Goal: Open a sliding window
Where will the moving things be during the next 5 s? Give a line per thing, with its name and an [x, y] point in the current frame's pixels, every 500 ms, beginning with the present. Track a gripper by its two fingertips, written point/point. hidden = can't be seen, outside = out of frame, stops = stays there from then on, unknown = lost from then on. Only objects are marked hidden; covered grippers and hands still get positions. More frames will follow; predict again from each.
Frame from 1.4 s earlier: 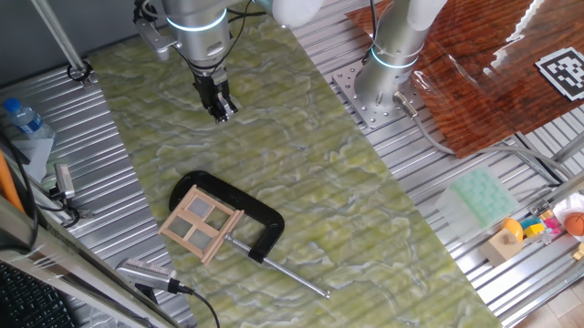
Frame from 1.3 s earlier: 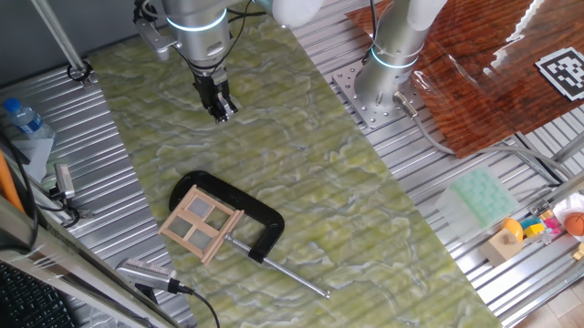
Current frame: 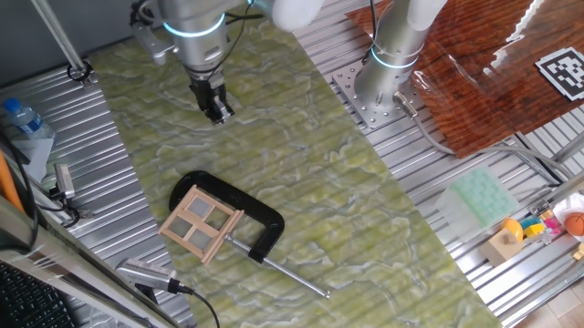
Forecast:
gripper: [219, 126]/[219, 126] [200, 140]/[200, 140] [192, 166]/[192, 166] [187, 188]/[187, 188] [196, 201]/[196, 201] [198, 205]/[198, 205] [197, 204]/[197, 204] [198, 203]/[198, 203] [198, 204]/[198, 204] [195, 207]/[195, 207] [193, 208]/[193, 208]

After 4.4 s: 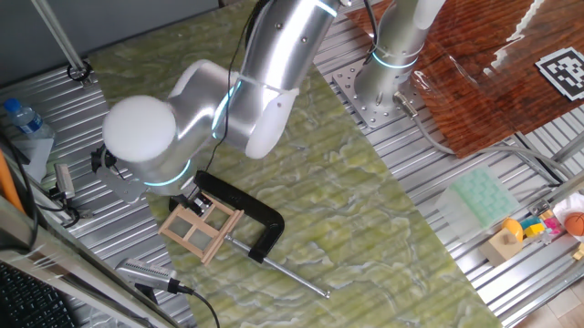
gripper: [196, 205]/[196, 205] [193, 208]/[193, 208] [192, 212]/[192, 212] [187, 222]/[187, 222] [188, 225]/[188, 225] [187, 228]/[187, 228] stops

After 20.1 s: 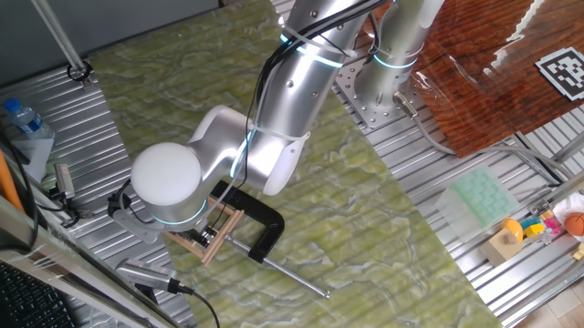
gripper: [197, 237]/[197, 237] [197, 236]/[197, 236] [199, 237]/[199, 237] [199, 238]/[199, 238] [201, 240]/[201, 240] [203, 241]/[203, 241] [205, 243]/[205, 243] [207, 244]/[207, 244] [207, 244]/[207, 244] [203, 239]/[203, 239] [196, 231]/[196, 231]

